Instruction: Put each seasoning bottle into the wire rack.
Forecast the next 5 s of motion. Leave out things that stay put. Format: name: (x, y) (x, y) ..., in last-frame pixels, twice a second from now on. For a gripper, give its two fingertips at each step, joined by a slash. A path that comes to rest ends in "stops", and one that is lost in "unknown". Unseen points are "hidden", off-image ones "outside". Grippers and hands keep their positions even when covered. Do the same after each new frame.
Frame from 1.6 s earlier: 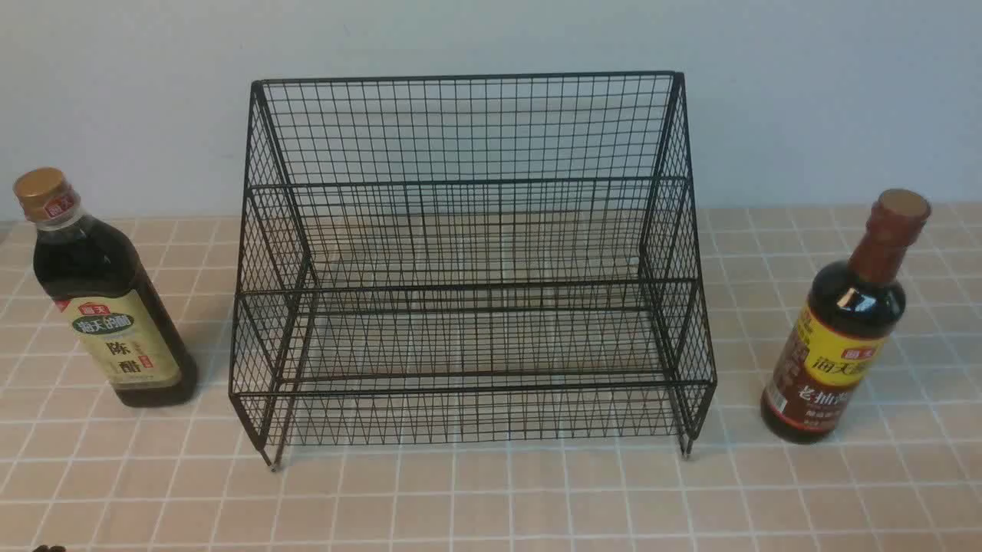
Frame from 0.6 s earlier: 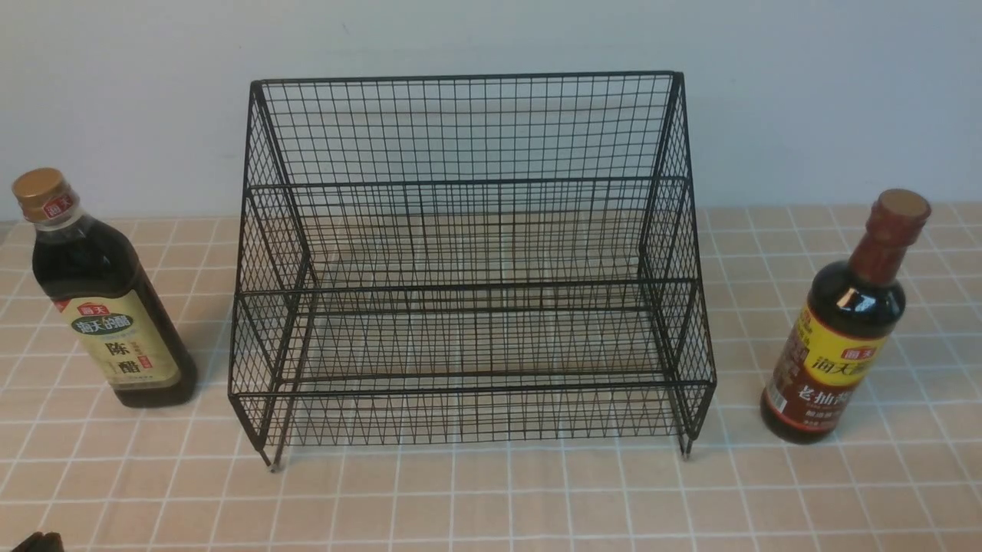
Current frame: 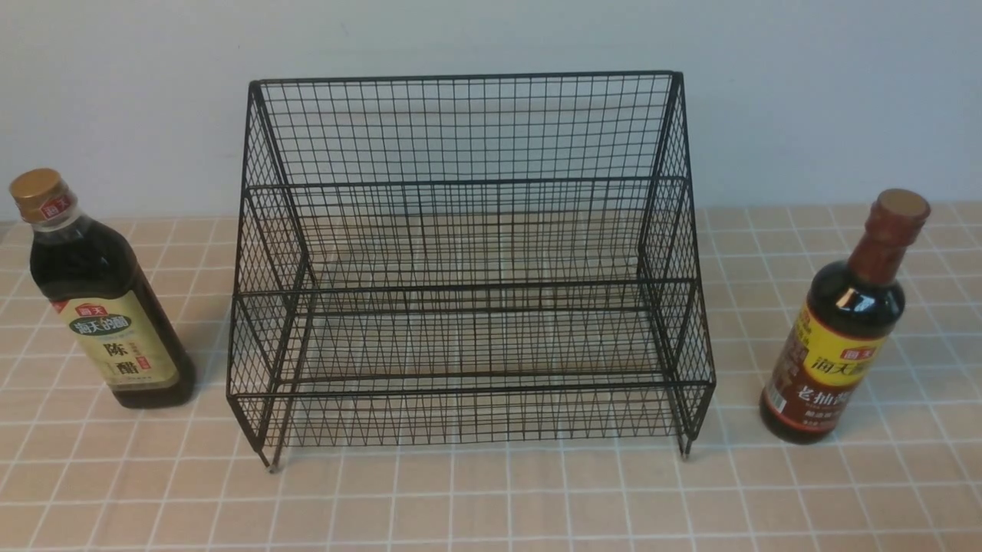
vinegar bottle with gold cap: (107, 301) (107, 301) (107, 301) (107, 301) (107, 300) (101, 300) (67, 291) (5, 222) (93, 160) (249, 149) (289, 184)
robot's left gripper: outside outside outside/(45, 202) outside/(52, 199) (2, 192)/(86, 185) (37, 189)/(95, 185) (9, 152)/(62, 153) outside outside outside (260, 9)/(305, 8)

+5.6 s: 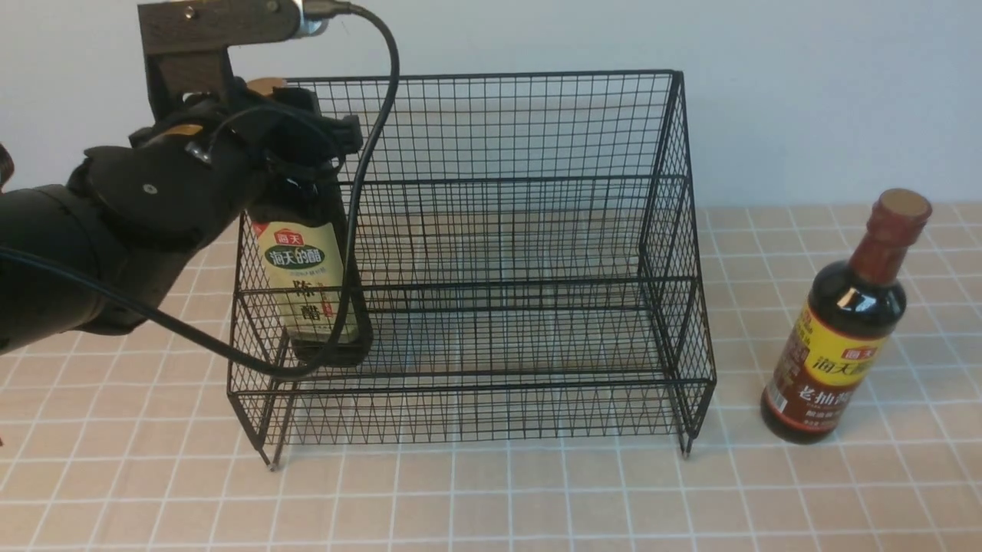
vinegar bottle with gold cap: (302, 239) (322, 247) stops
robot's left gripper: (275, 98)/(316, 95) (282, 107)/(339, 102) (248, 27)/(319, 33) (200, 89)/(201, 89) (223, 213)/(223, 213) (241, 197)/(241, 197) (315, 283)/(315, 283) (271, 410)/(271, 410) (293, 354)/(293, 354) (289, 249)/(289, 249) (337, 262)/(337, 262)

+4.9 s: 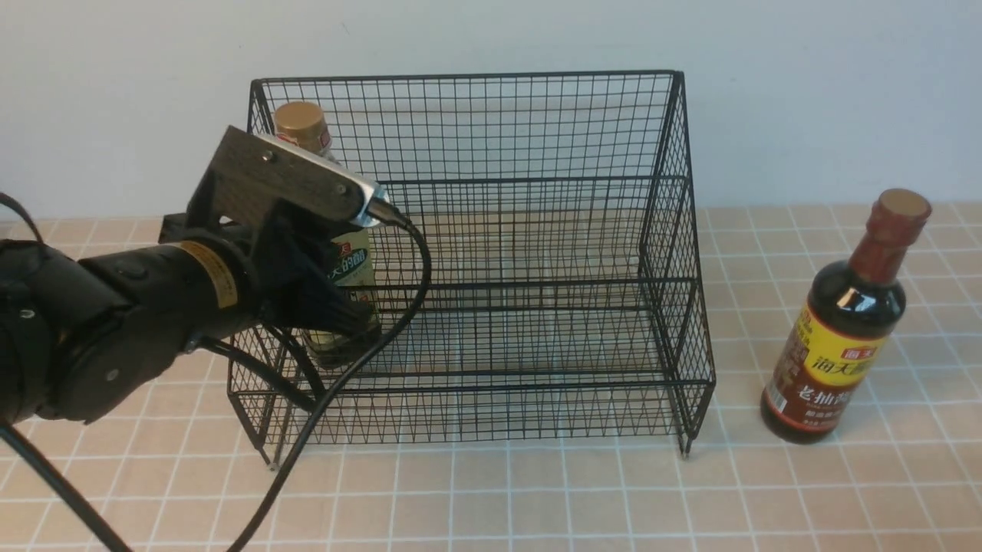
vinegar bottle with gold cap: (324, 245) (315, 237) (314, 241) (311, 240) (305, 240) (302, 239) (309, 236) (321, 231) (311, 235) stops
robot's left gripper: (340, 260)/(340, 260) (313, 264)/(313, 264) (263, 234)/(263, 234) (327, 256)/(327, 256) (369, 264)/(369, 264) (364, 243)/(364, 243) (341, 266)/(341, 266) (340, 234)/(340, 234) (322, 258)/(322, 258) (213, 184)/(213, 184) outside

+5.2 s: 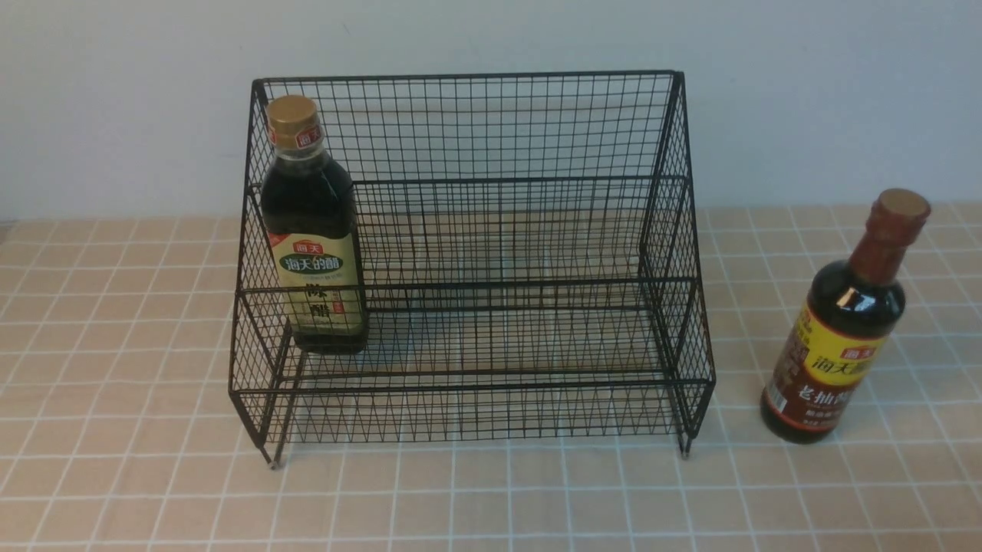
robot's right gripper: outside outside outside outside outside outside outside outside outside (840, 209)/(934, 195) (821, 258)/(896, 246)

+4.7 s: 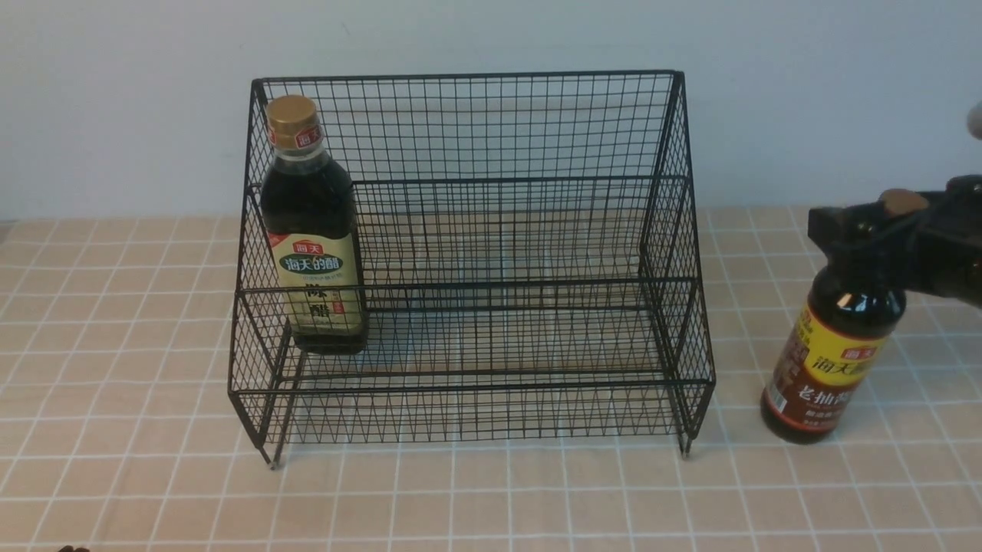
soy sauce bottle with red neck: (841, 327) (863, 308) (918, 261) (902, 127) (694, 195) (633, 268) (625, 289) (633, 295) stops
robot's right gripper: (826, 229)/(916, 216) (840, 253)/(879, 245) (922, 171)/(971, 158) outside (661, 54)/(706, 37) (595, 171)/(632, 155) (592, 211)/(627, 197) (613, 201)/(688, 173) outside outside outside

